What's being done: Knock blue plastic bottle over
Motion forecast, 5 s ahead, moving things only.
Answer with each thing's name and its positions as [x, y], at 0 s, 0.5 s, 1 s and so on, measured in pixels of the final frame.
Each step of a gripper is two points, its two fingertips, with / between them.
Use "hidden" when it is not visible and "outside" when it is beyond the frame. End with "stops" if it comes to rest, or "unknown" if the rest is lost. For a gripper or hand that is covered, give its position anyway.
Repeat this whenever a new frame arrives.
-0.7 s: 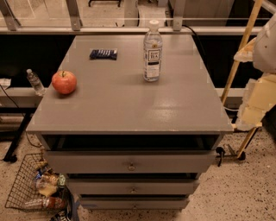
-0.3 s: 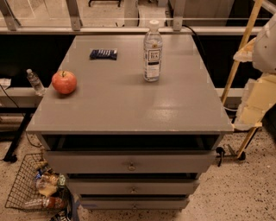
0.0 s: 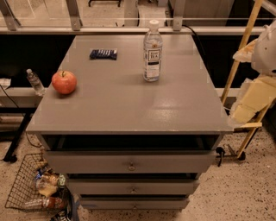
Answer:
clear plastic bottle with white cap and tea label: [153, 53] [153, 53] [153, 53] [153, 53] [153, 53] [153, 53] [153, 53] [151, 52] [149, 48] [150, 41] [151, 40]
robot gripper with yellow fingers: [232, 123]/[234, 57] [208, 104]/[221, 50] [192, 89]/[212, 43] [182, 81]/[206, 40] [169, 76]/[197, 41] [153, 70]/[183, 40] [142, 66]/[170, 40] [137, 60]/[153, 43] [136, 55]/[145, 43] [139, 51]/[143, 40] [143, 51]/[143, 40]

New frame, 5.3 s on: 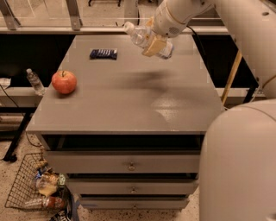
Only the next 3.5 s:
clear plastic bottle with white cap and tea label: [151, 41] [150, 60] [148, 67] [147, 68] [146, 70] [144, 71] [141, 71] [138, 69]
robot gripper with yellow fingers: [144, 54]/[141, 41] [149, 73]/[145, 59] [150, 80]/[145, 65] [149, 81]/[144, 66] [148, 83]/[142, 67] [152, 87]/[137, 63] [158, 88]/[135, 57] [162, 87]/[136, 52]

